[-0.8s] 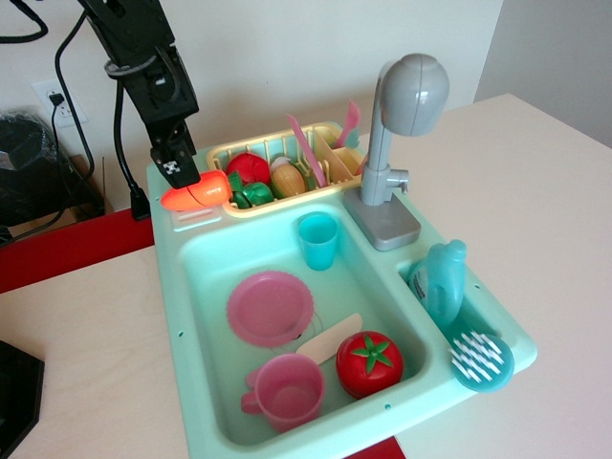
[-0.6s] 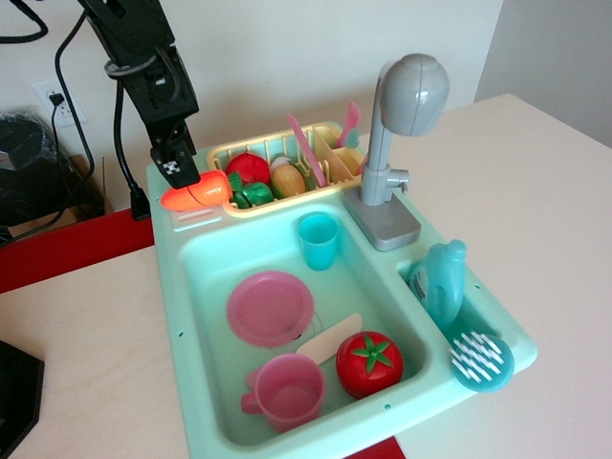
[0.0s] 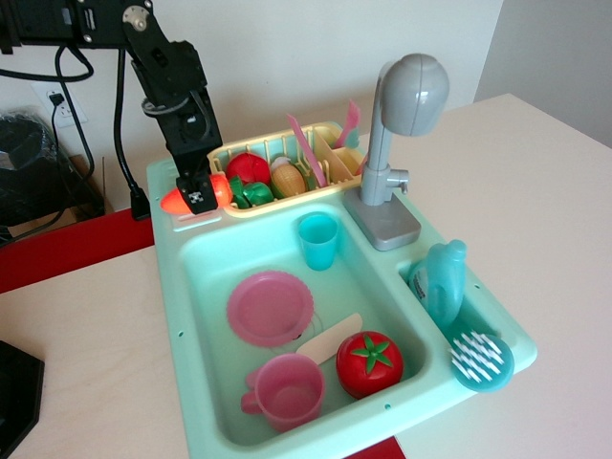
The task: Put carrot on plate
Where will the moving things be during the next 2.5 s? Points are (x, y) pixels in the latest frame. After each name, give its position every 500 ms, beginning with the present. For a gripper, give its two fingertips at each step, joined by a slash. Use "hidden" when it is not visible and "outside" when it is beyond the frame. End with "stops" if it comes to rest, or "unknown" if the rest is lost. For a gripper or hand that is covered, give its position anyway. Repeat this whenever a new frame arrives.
orange toy carrot: (201, 193) (206, 199) (226, 216) (246, 233) (257, 262) (264, 288)
black robot gripper: (205, 212)/(190, 179) (211, 225)/(199, 192) (231, 243)/(218, 212) (250, 262)/(237, 231) (260, 291)/(249, 261) (266, 317)/(256, 286)

